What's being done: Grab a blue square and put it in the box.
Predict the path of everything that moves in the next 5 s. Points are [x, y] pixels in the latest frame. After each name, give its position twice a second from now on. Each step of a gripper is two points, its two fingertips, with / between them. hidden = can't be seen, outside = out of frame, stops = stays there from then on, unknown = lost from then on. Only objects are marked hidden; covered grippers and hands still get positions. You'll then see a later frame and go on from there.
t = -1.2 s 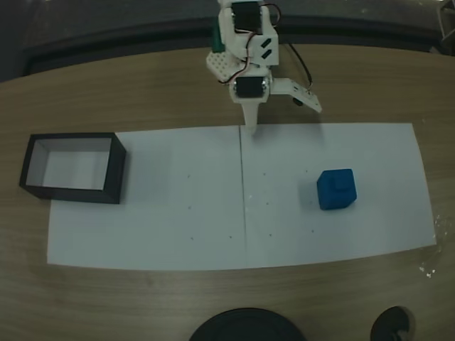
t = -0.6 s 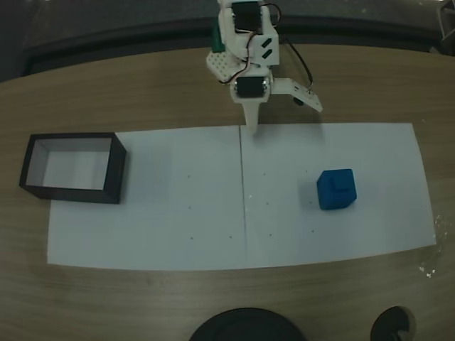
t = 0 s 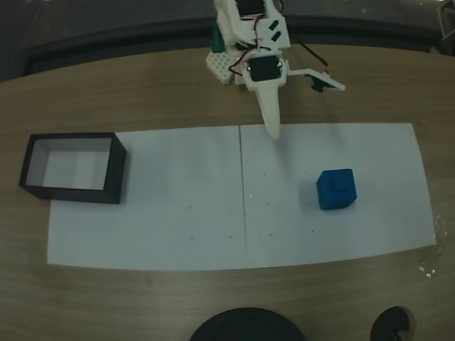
blue cube: [336, 189] [336, 189] [336, 189] [336, 189] [330, 187] [239, 173] [96, 143] [62, 138] [80, 163] [85, 169] [85, 169]
white robot gripper: [276, 139]/[272, 131] [336, 113]/[306, 95] [362, 167]/[322, 130] [363, 200]/[326, 158] [351, 199]/[325, 166] [247, 186]/[244, 158] [86, 154]/[110, 132] [45, 147]/[74, 130] [56, 164]/[87, 145] outside outside

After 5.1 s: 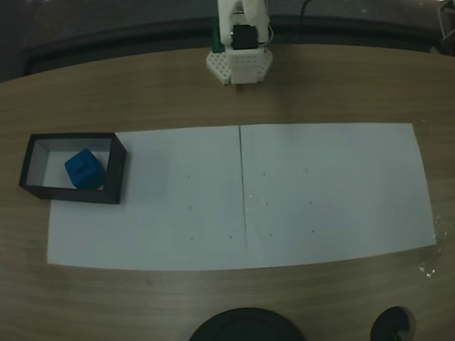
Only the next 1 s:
white robot gripper: outside [247, 83]/[247, 79] [246, 139]/[246, 133]

